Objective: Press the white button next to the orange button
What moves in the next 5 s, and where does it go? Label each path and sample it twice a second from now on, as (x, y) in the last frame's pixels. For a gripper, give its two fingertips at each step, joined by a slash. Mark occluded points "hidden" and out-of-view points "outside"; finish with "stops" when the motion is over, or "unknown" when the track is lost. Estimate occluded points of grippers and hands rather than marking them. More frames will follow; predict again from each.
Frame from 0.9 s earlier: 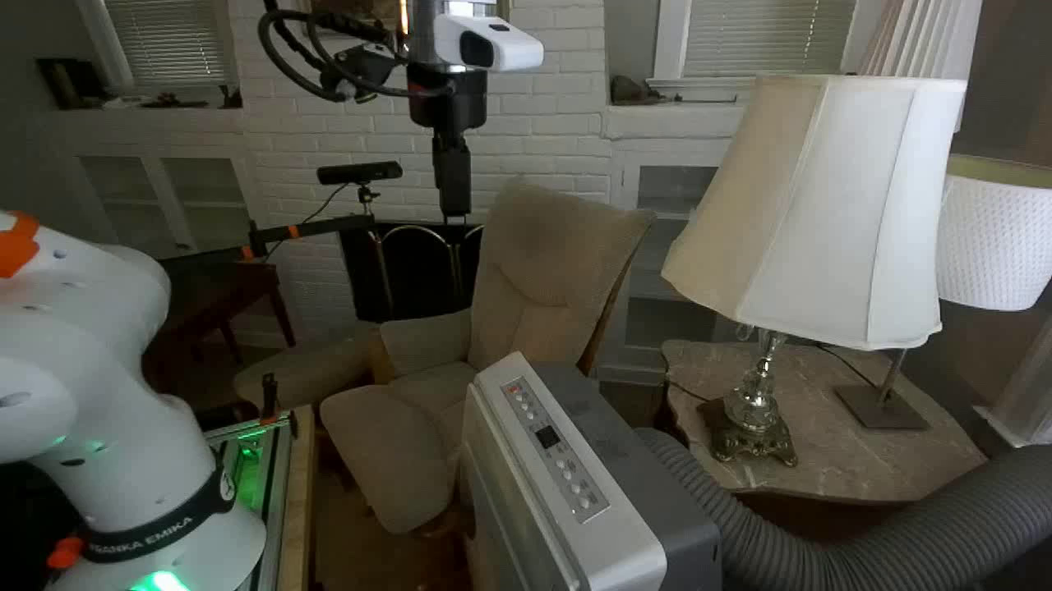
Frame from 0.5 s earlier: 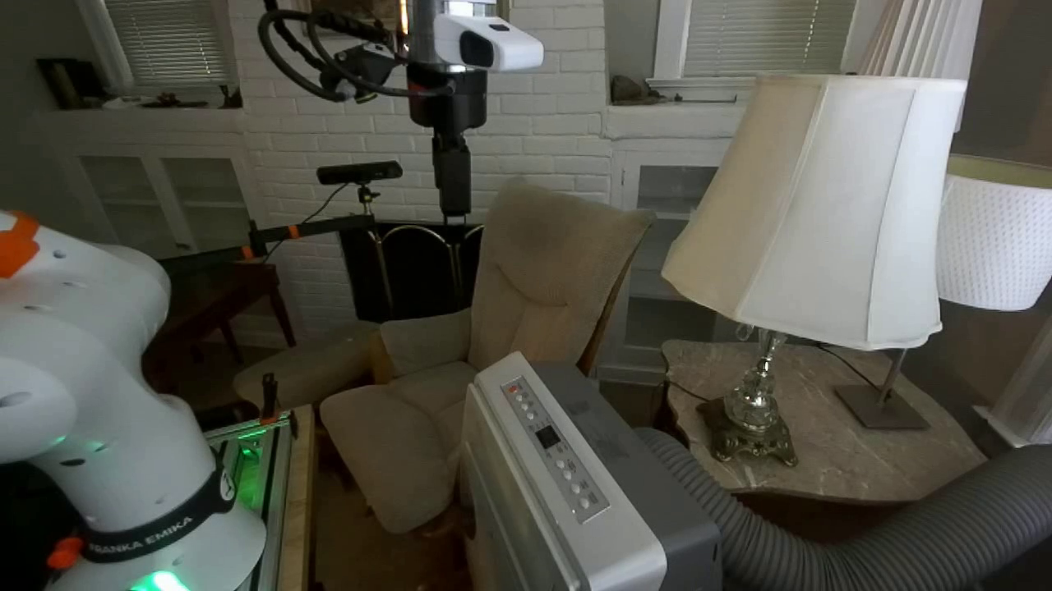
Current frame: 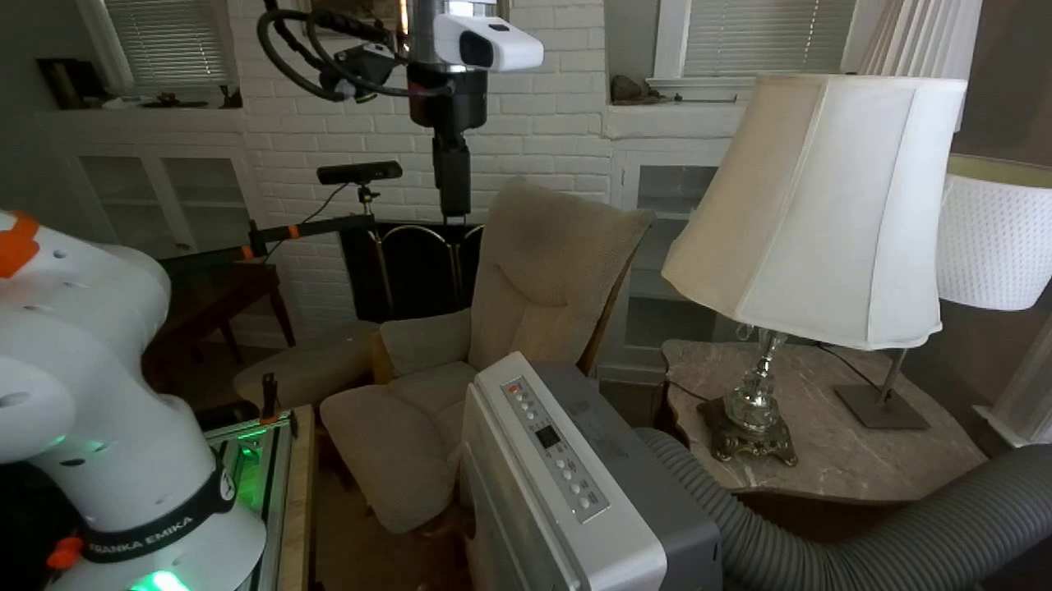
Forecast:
gripper: (456, 244)/(450, 213) (506, 256)/(496, 231) (533, 297)/(526, 286) (520, 311)/(520, 311) (515, 332)/(515, 332) (515, 350)/(515, 349) (515, 358)/(514, 358) (517, 362)/(516, 362) (513, 376)/(513, 376) (519, 389)/(518, 389) (515, 393)/(515, 393)

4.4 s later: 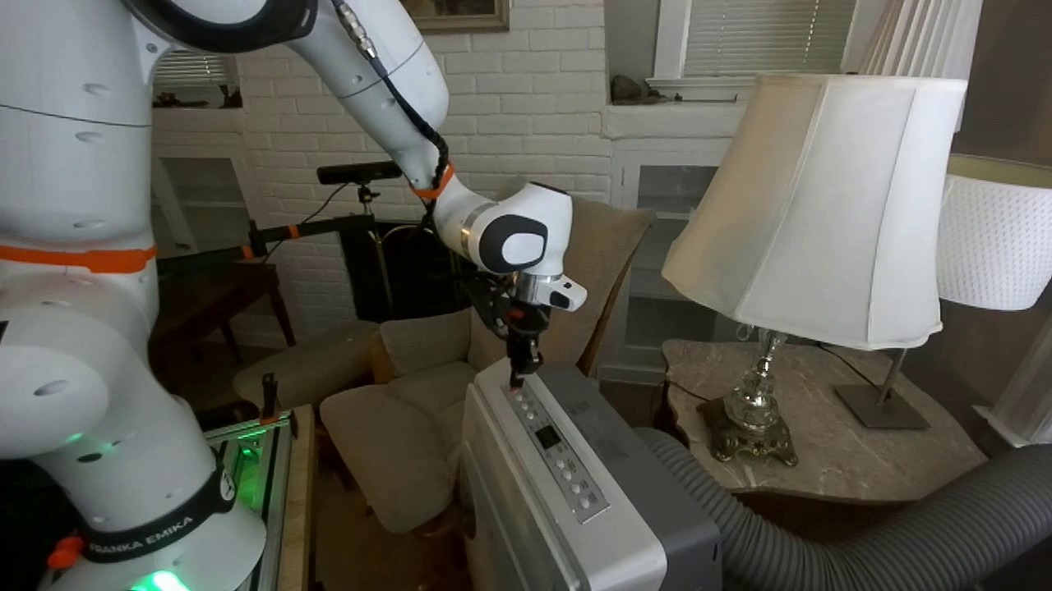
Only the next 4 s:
gripper: (517, 387)/(517, 387) (517, 394)/(516, 393) (515, 394)/(515, 394) (515, 399)/(514, 399) (515, 399)/(515, 399) (515, 400)/(515, 399) (518, 383)/(518, 382) (499, 370)/(496, 365) (489, 372)/(483, 348)

